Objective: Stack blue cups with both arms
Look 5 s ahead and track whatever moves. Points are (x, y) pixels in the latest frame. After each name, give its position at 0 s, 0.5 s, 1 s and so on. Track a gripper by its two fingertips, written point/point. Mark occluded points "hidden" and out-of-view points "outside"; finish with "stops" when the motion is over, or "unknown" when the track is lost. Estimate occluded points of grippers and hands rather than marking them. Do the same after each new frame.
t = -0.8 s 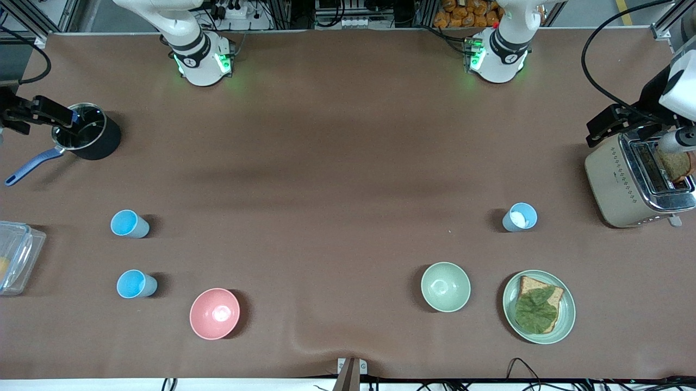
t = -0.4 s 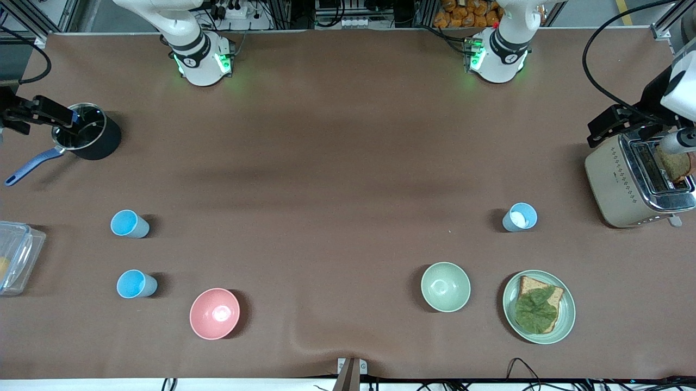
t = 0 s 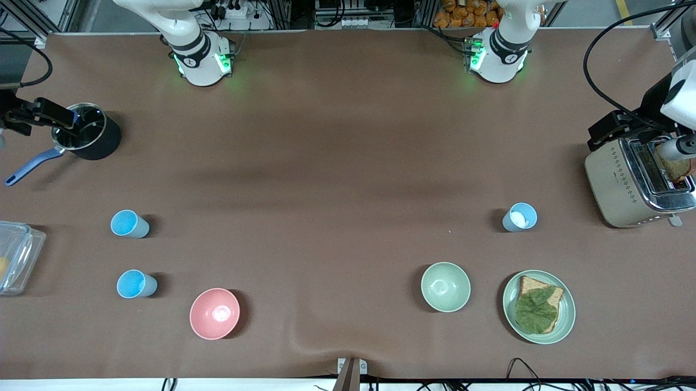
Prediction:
bright blue cup: (129, 224) (129, 224) (129, 224) (129, 224) (129, 224) (131, 223) (138, 218) (153, 213) (178, 207) (226, 200) (273, 193)
pale blue cup: (520, 217) (520, 217) (520, 217) (520, 217) (520, 217) (519, 216) (491, 217) (427, 209) (364, 197) (361, 196) (358, 196)
robot's left gripper: (593, 147)/(639, 140) (583, 166)/(627, 160) (545, 210)/(580, 205) (536, 211)/(567, 208) (527, 215)/(555, 213) (527, 216)/(537, 215) (510, 222)/(511, 222) (422, 205)/(423, 205) (369, 195)/(371, 195) (361, 196)/(373, 193) (389, 197)/(422, 189)
robot's right gripper: (33, 132)/(78, 131) (52, 171)/(90, 174) (70, 205)/(103, 207) (91, 221)/(121, 221) (100, 223)/(128, 222) (114, 222)/(124, 222) (122, 220)/(124, 220) (142, 214)/(144, 214) (163, 207)/(165, 207) (193, 202)/(194, 201) (251, 186)/(252, 186)

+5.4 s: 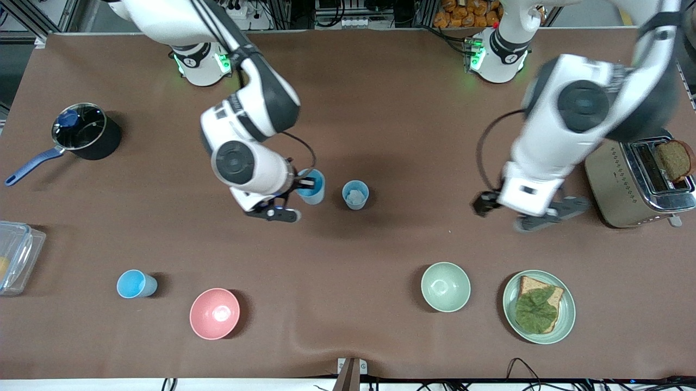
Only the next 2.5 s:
bright blue cup: (311, 187) (329, 187) (347, 188) (358, 186) stops
robot's left gripper: (483, 213)/(518, 200) (552, 198)/(592, 187) (595, 187)/(640, 180) (597, 178)/(643, 175) (607, 163)/(652, 161) (609, 151)/(654, 150)
robot's right gripper: (299, 184)/(300, 184) (334, 185)/(335, 185) (340, 185)/(342, 185) (344, 181)/(345, 182) (338, 180)/(352, 183) (257, 194)/(290, 194)

